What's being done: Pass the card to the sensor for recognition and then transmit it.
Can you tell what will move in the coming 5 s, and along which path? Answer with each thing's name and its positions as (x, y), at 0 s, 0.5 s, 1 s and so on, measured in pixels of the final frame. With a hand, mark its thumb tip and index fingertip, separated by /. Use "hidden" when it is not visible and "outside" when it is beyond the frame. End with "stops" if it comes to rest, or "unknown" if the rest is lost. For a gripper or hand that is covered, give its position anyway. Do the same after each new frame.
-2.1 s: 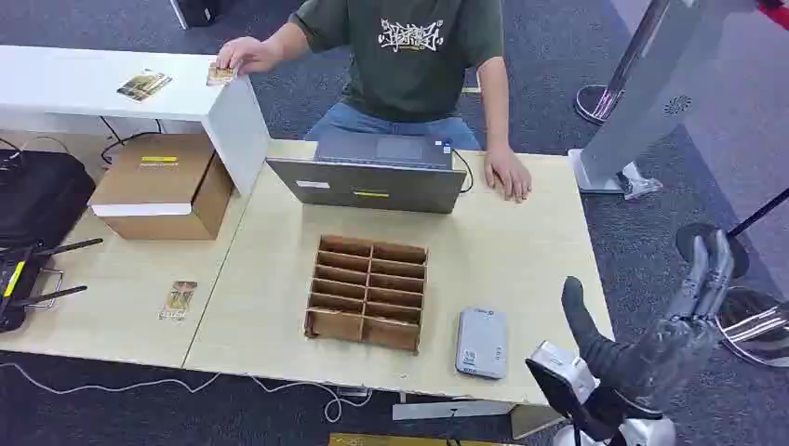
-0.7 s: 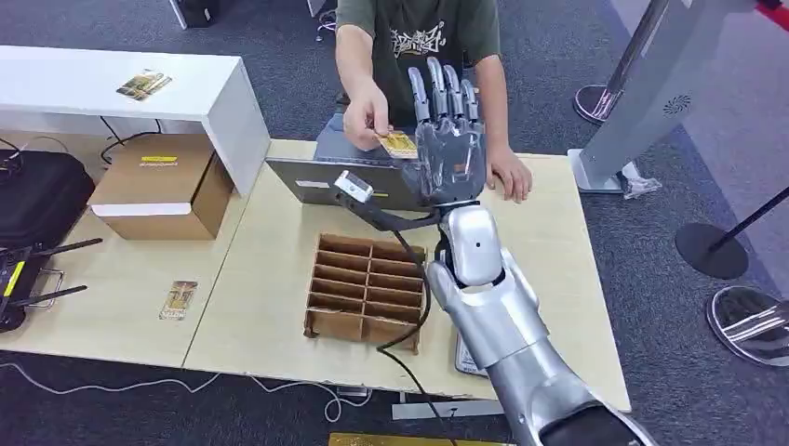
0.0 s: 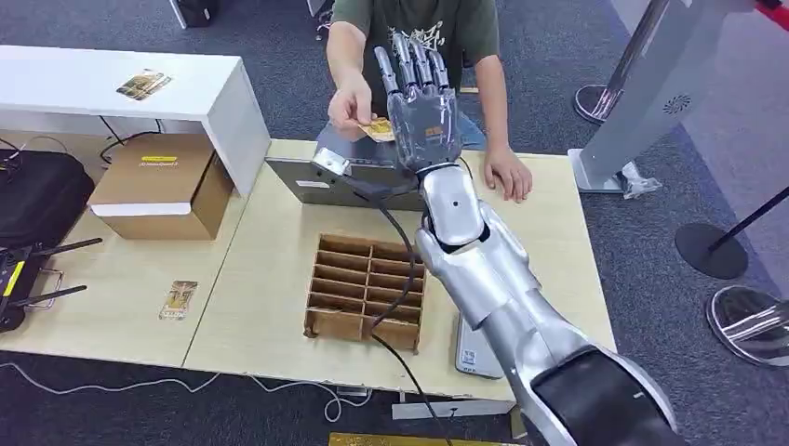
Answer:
gold printed card: (381, 129) (394, 117) (408, 105) (418, 105) (427, 106) (430, 108) (515, 107) (567, 146) (587, 200) (582, 252) (557, 293)
robot hand: (397, 133)/(378, 51) (407, 123)/(396, 59) (417, 113)/(414, 67) (426, 110)/(427, 76) (435, 107)/(439, 84) (448, 109)/(464, 86) (531, 113)/(552, 99) (580, 152)/(598, 142) (599, 208)/(617, 202) (593, 260)/(611, 255) (570, 299)/(586, 293)
human hand on the left: (366, 122)/(359, 128) (382, 110)/(376, 119) (397, 99)/(393, 110) (390, 112)/(385, 122) (384, 125)/(378, 134) (397, 127)/(397, 142) stops

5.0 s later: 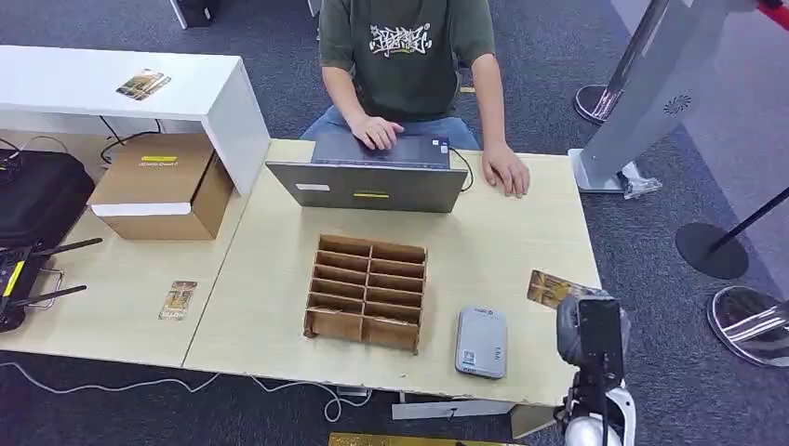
gold printed card: (557, 293) (547, 294) (521, 311) (513, 326) (507, 344) (497, 352) (497, 348) (502, 347) (545, 278) (506, 218) (470, 160)
robot hand: (570, 299)/(586, 293) (560, 302)/(573, 293) (533, 315)/(548, 310) (525, 330)/(540, 324) (518, 348)/(535, 341) (510, 355)/(527, 347) (510, 352)/(526, 344) (514, 351)/(529, 343) (562, 286)/(578, 278) (518, 226)/(529, 216) (478, 168)/(483, 156)
human hand on the left: (402, 129)/(394, 144) (402, 129)/(394, 144) (402, 129)/(394, 144) (402, 129)/(394, 144) (402, 129)/(394, 144) (402, 129)/(394, 144) (402, 129)/(393, 145) (402, 129)/(394, 145) (402, 129)/(394, 145) (394, 111)/(388, 128) (391, 92)/(386, 109)

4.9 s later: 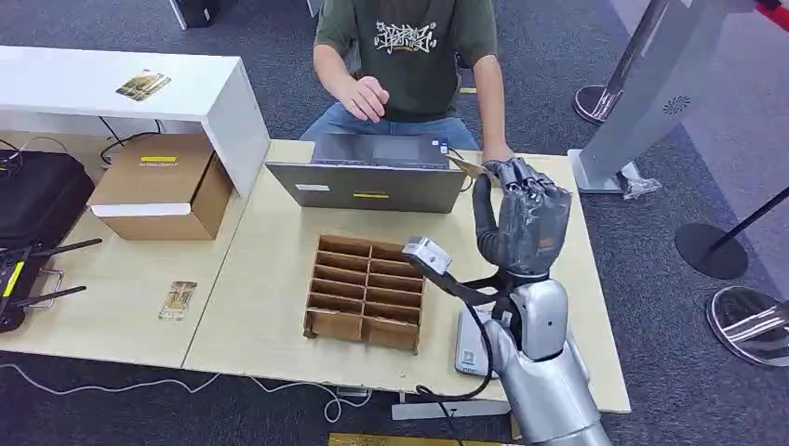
gold printed card: (475, 170) (451, 119) (427, 68) (424, 69) (413, 74) (266, 40) (202, 68) stops
robot hand: (483, 179)/(489, 166) (458, 128)/(460, 113) (433, 76)/(430, 59) (431, 77)/(428, 60) (430, 83)/(425, 54) (430, 84)/(420, 25) (431, 98)/(424, 37) (436, 169)/(447, 98) (441, 232)/(462, 158) (446, 290)/(471, 218) (435, 337)/(456, 263)
human hand on the left: (387, 96)/(382, 113) (406, 75)/(402, 91) (424, 53)/(422, 69) (421, 62)/(417, 75) (418, 70)/(411, 81) (271, 24)/(260, 34) (220, 64)/(203, 69) (280, 120)/(268, 124) outside outside outside

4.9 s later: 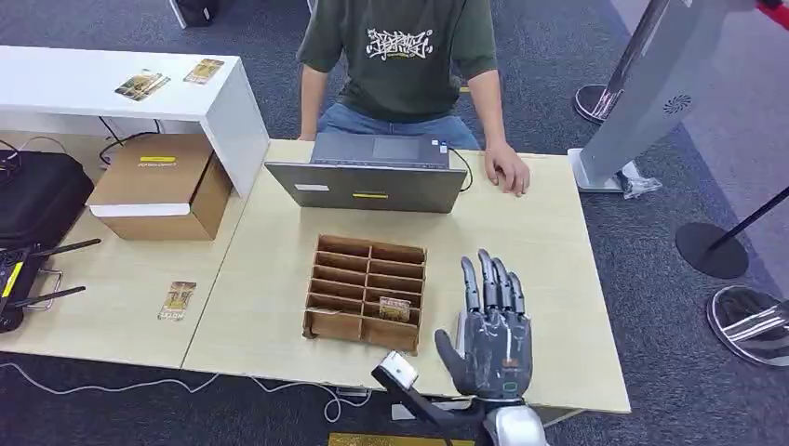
robot hand: (440, 333)/(466, 259) (415, 356)/(418, 279) (383, 358)/(368, 286) (354, 349)/(337, 279) (360, 342)/(346, 272) (366, 338)/(353, 271) (367, 338)/(353, 272) (376, 329)/(364, 267) (390, 316)/(382, 258) (397, 314)/(391, 256) (400, 321)/(395, 258)

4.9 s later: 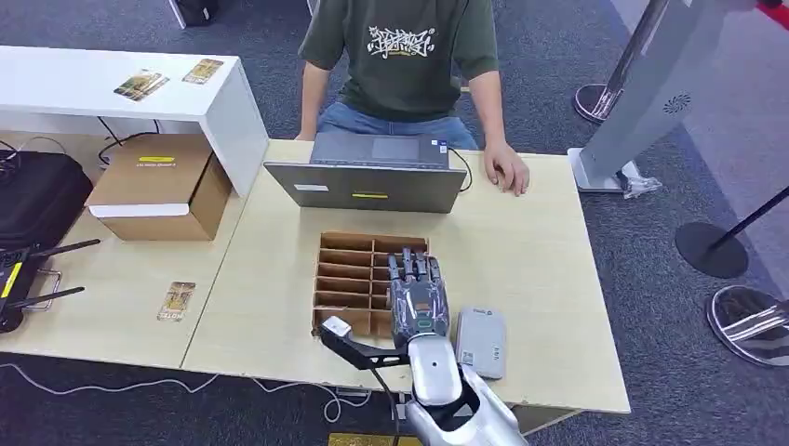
robot hand: (397, 319)/(392, 257) (411, 330)/(407, 261) (411, 351)/(409, 280) (404, 365)/(402, 294) (373, 356)/(365, 288) (369, 354)/(362, 287) (367, 349)/(361, 285) (372, 350)/(366, 286) (375, 353)/(369, 288) (379, 353)/(374, 289) (383, 348)/(378, 291)

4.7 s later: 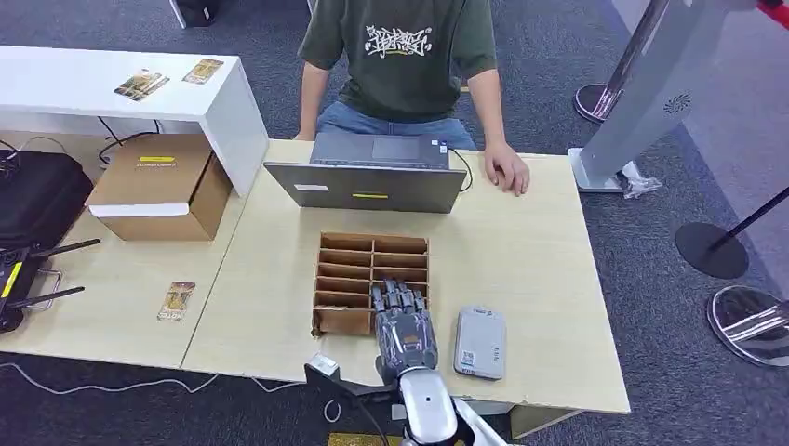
wooden slotted organizer: (371, 286) (371, 286) (371, 286) (371, 288) (372, 298) (372, 304) stops
gold hotel key card: hidden hidden hidden hidden hidden hidden hidden hidden hidden (417, 276) (424, 259)
robot hand: (381, 352)/(376, 290) (384, 345)/(380, 292) (386, 338)/(383, 294) (389, 332)/(386, 298) (392, 330)/(388, 307) (393, 330)/(390, 310) (393, 325)/(389, 305) (389, 309)/(387, 292) (388, 290)/(389, 276) (400, 262)/(407, 253) (419, 241)/(426, 234)
human hand on the left: outside outside outside outside outside outside outside outside outside (372, 113)/(369, 128) (388, 84)/(383, 98)

